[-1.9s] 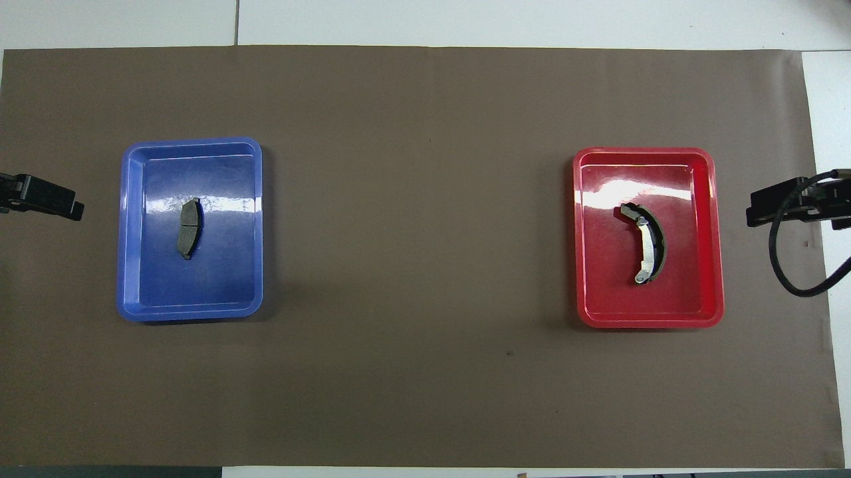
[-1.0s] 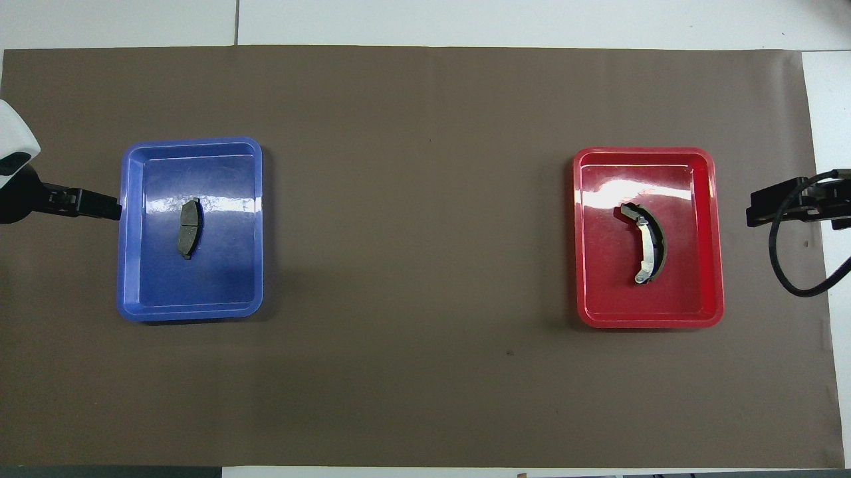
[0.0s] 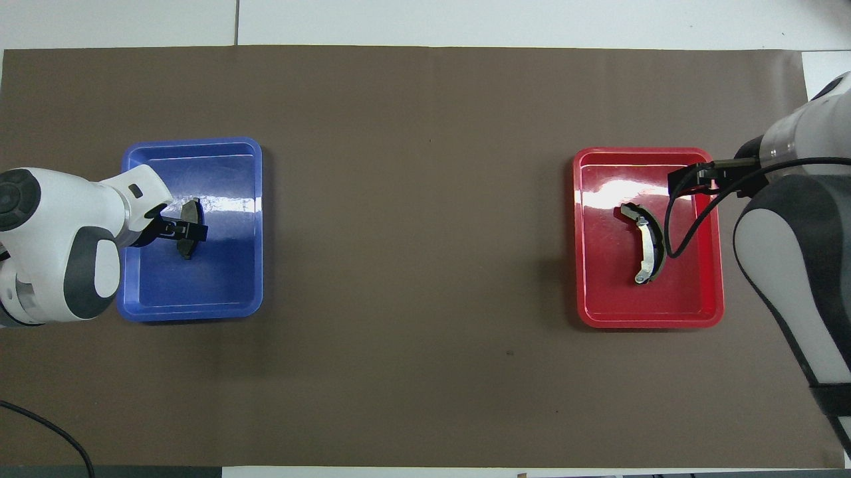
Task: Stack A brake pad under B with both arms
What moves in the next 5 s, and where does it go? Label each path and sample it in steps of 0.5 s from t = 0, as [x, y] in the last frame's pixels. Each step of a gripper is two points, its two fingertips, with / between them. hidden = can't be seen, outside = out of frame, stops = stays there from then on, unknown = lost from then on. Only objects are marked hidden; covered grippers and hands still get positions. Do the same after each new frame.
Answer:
small dark brake pad: [189, 228] [189, 228] [242, 233] [310, 240] [356, 244] hidden hidden [407, 243] stops
curved black and silver brake shoe: [646, 242] [646, 242] [645, 242] [642, 243] [641, 241] [630, 230] [591, 220] [560, 220] hidden hidden [416, 242]
robot's left gripper: [196, 229]/[149, 223] [203, 230]/[168, 225] [190, 227]/[169, 225] [281, 225]/[260, 225] [392, 244]/[371, 243] [417, 240]/[397, 239] [419, 229]/[373, 228] [268, 203]/[215, 195] [168, 192]/[110, 185] [105, 197]/[39, 193] [68, 218]/outside
robot's right gripper: [742, 189]/[678, 190] [680, 215]/[629, 222] [679, 231]/[632, 239] [671, 234]/[628, 243] [657, 237]/[637, 241] [662, 219]/[639, 223] [617, 213]/[593, 217] [535, 219]/[512, 220] [462, 229]/[440, 229] [439, 236]/[417, 235] [436, 240]/[415, 239]

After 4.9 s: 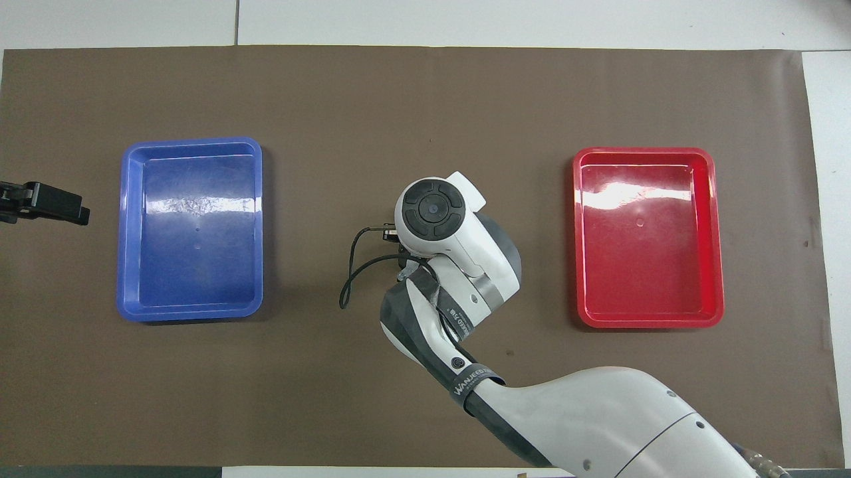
robot's left gripper: [74, 214]/[6, 214] [65, 222]/outside stops
robot's right gripper: [436, 240]/[415, 239] [437, 240]/[416, 239] [435, 238]/[415, 238] [435, 238]/[414, 238] [443, 238]/[406, 238] [508, 191]/[457, 185] [680, 181]/[617, 171] [820, 200]/[746, 193] [841, 217]/[761, 212] stops

